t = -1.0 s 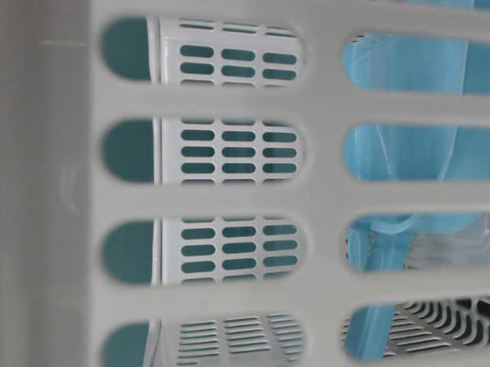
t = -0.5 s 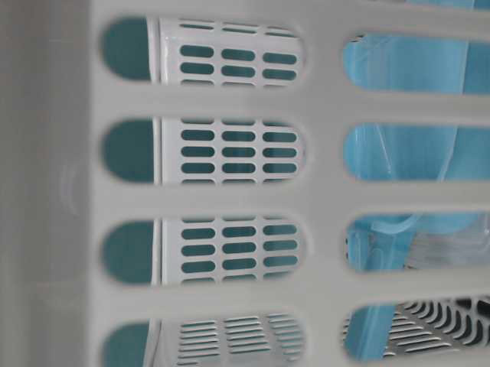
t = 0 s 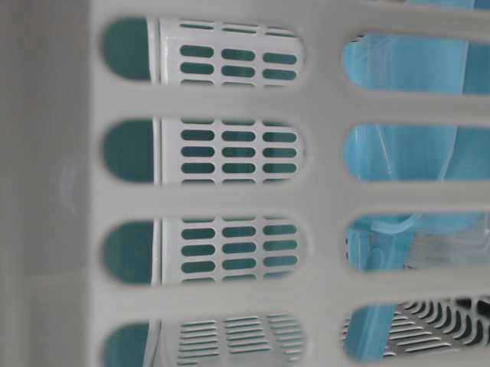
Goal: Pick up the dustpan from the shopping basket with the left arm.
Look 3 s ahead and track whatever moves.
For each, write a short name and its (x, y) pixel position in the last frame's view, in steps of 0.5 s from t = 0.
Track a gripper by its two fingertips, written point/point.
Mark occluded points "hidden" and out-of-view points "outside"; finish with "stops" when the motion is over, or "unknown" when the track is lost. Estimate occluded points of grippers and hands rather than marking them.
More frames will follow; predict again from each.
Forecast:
blue plastic dustpan: (427, 130) (427, 130) (427, 130) (429, 131) (373, 131) (144, 124) hidden
black robot gripper: outside (245, 260)/(230, 298) (386, 264)/(383, 296) (443, 273)/(445, 293) (345, 246)/(345, 259) (167, 243)/(169, 254) outside

